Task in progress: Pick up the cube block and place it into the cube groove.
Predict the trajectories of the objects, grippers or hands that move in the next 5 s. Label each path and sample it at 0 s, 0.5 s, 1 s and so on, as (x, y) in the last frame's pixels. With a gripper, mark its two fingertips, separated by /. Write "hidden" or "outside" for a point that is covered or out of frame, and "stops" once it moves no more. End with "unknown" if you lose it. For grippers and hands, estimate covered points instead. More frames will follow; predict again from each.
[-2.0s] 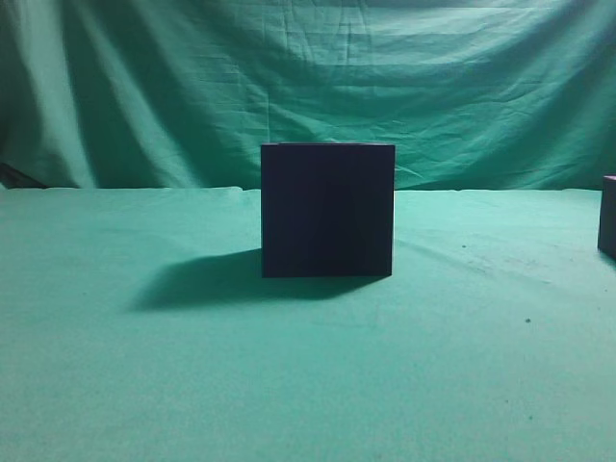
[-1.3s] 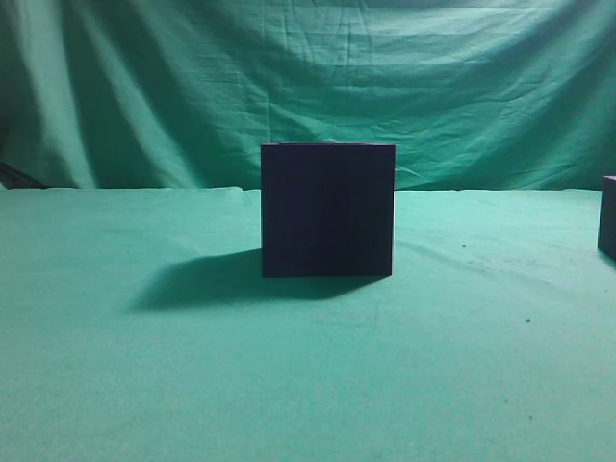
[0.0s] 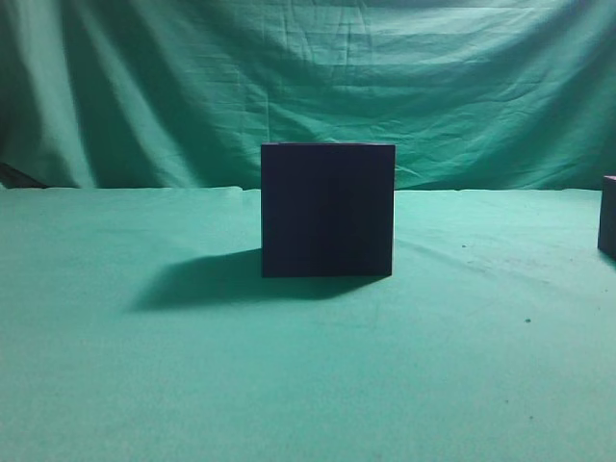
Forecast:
small dark purple cube: (614, 218) (614, 218) (614, 218) (614, 218) (614, 218) (614, 211) (531, 98) (390, 62) (332, 81) (331, 89) (338, 91)
purple robot gripper: outside outside outside (612, 144)/(614, 144) (597, 185)/(614, 185) (607, 197)/(614, 197) (496, 87)/(566, 82) (343, 43)/(438, 46) (285, 57)/(381, 64) (284, 66)/(380, 72) (290, 70)/(386, 76)

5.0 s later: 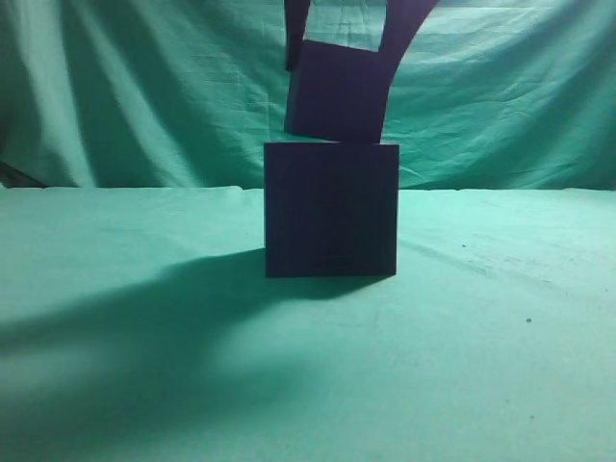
small dark purple cube: (339, 91) (343, 126) (343, 142) hidden hidden hidden hidden hidden hidden hidden hidden
purple robot gripper: (291, 70)/(387, 76) (293, 104)/(387, 110) (294, 112)/(387, 120) (292, 72)/(386, 80) outside outside outside outside outside outside outside

